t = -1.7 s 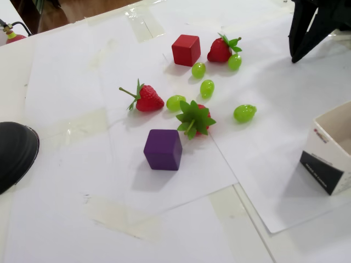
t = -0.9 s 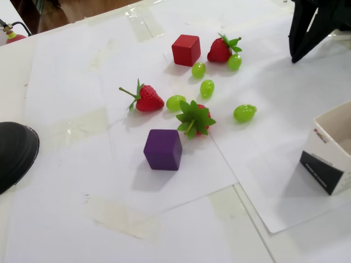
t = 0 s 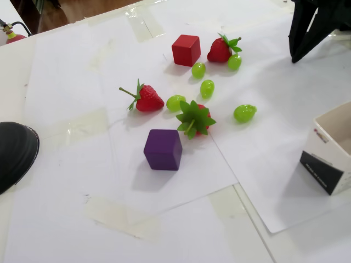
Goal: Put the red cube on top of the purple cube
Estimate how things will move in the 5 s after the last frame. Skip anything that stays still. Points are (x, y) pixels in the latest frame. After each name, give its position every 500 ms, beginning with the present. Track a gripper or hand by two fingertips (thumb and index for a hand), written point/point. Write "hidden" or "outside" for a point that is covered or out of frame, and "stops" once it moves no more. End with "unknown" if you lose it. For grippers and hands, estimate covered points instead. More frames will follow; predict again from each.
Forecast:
black robot gripper: (291, 57)/(294, 62) (291, 57)/(294, 62) (289, 57)/(291, 62) (284, 57)/(285, 62) outside outside outside (175, 1)/(192, 5) (172, 22)/(197, 26) (169, 43)/(201, 47) (167, 49)/(196, 54)

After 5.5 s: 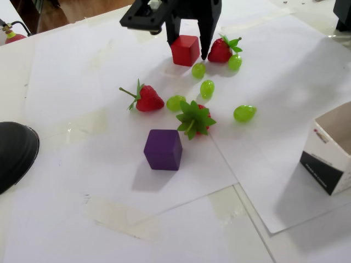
red cube: (185, 50) (189, 51) (186, 42) (175, 19) (164, 41) (159, 81) (157, 111) (154, 122) (154, 127) (155, 130) (153, 132)
green grape: (235, 62) (235, 62) (241, 62) (244, 63) stops
black robot gripper: (172, 47)/(204, 59) (176, 45)/(204, 58) (174, 35)/(201, 48) (160, 11)/(193, 26) (145, 34)/(186, 51) (139, 76)/(181, 91) (136, 106)/(178, 120) (134, 117)/(175, 132) (135, 122)/(174, 137) (130, 126)/(174, 141) (119, 121)/(182, 136)

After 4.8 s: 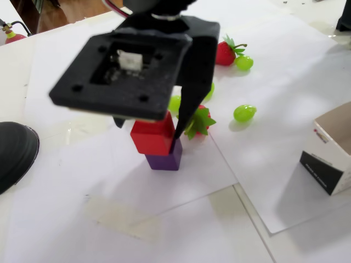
red cube: (153, 132) (153, 132) (153, 132) (153, 132) (153, 132) (154, 132) (155, 131) (179, 32) (160, 21) (329, 90) (332, 91)
purple cube: (163, 150) (163, 150) (163, 150) (163, 150) (163, 150) (162, 150) (162, 150) (192, 58) (173, 82) stops
black robot gripper: (120, 127)/(175, 140) (119, 113)/(191, 129) (165, 76)/(214, 88) (212, 38)/(237, 47) (258, 1)/(260, 6) outside outside (288, 15)/(290, 20) (286, 16)/(288, 21) (287, 19)/(289, 24) (295, 23)/(297, 28)
human hand: outside outside outside outside outside outside (179, 167)/(149, 173) (198, 70)/(171, 64) (185, 64)/(158, 57) (346, 106)/(297, 102) outside

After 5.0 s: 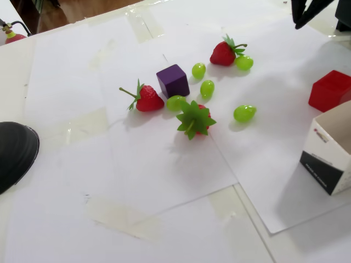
red cube: (332, 91) (332, 91) (332, 91) (332, 91) (332, 91) (332, 91) (332, 91) (332, 91) (327, 80) (322, 66) (287, 52)
black robot gripper: (295, 23)/(297, 28) outside outside (340, 39)/(346, 46) (337, 54)/(349, 63) (323, 69)/(350, 84) (303, 82)/(350, 97) (299, 90)/(348, 106) (297, 83)/(341, 98) (295, 72)/(332, 86) (264, 61)/(296, 74)

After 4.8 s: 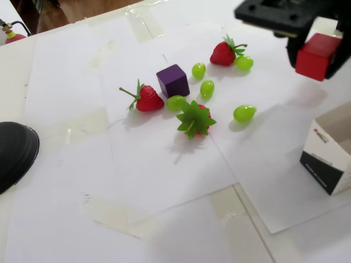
red cube: (318, 57) (241, 45) (188, 44) (173, 57) (167, 64) stops
black robot gripper: (293, 66)/(327, 78) (220, 53)/(248, 67) (170, 50)/(194, 65) (157, 62)/(179, 77) (151, 69)/(172, 83) (150, 65)/(177, 84) (148, 53)/(184, 82) (146, 33)/(189, 71) (154, 0)/(199, 32) outside outside

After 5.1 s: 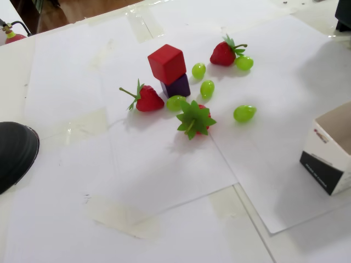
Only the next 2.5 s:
black robot gripper: outside (279, 9)/(281, 14) (287, 53)/(289, 58) (288, 55)/(291, 60) (290, 57)/(293, 62) (291, 58)/(294, 63)

